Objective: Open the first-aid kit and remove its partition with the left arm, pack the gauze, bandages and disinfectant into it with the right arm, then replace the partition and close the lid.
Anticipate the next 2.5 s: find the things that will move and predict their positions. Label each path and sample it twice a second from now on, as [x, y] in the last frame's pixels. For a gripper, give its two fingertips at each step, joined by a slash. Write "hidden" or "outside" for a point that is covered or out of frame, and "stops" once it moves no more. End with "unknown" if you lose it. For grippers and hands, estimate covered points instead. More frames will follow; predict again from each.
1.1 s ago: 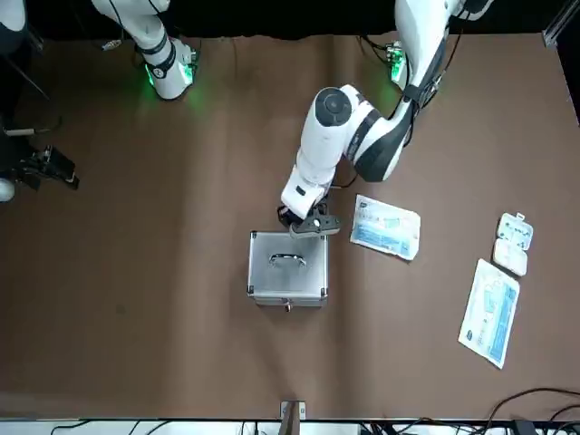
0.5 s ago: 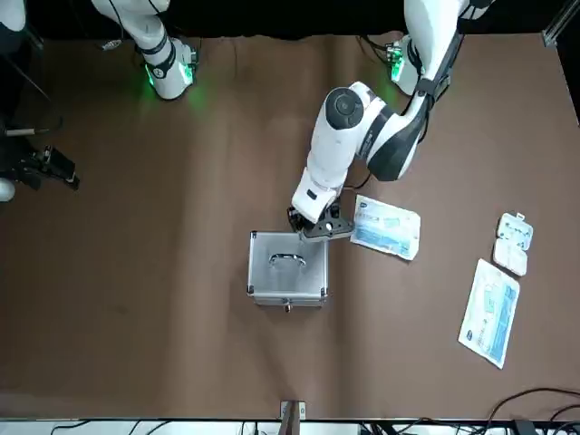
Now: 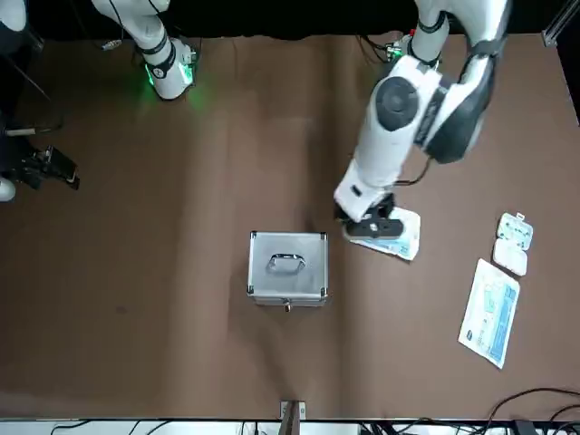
right gripper: [354, 245]/[381, 243] [409, 241]/[439, 239] [463, 237]/[498, 235] [495, 224]/[532, 223] [494, 200]/[531, 198] [503, 188]/[540, 187]

